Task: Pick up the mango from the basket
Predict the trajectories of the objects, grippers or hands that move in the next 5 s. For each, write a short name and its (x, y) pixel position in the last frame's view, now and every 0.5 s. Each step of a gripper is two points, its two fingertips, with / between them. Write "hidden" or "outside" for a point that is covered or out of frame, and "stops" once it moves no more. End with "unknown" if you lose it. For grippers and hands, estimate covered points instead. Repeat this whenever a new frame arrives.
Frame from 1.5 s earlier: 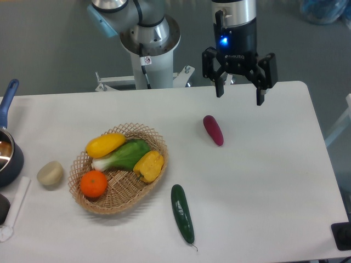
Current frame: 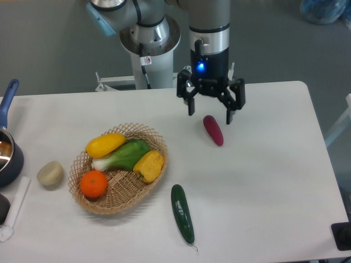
yellow mango: (106, 145) (106, 145) (106, 145) (106, 145) (106, 145) (106, 145) (106, 145) (106, 145) (107, 146) (113, 148) (145, 153)
gripper: (233, 119)/(198, 113) (218, 131)/(182, 125) (168, 149)/(137, 137) (140, 149)/(118, 131) (131, 154)/(111, 135) (126, 155)/(106, 135) (122, 155)/(103, 135) (118, 155)/(99, 135) (119, 153)/(106, 140) (117, 152)/(109, 144) (160, 157)/(149, 151)

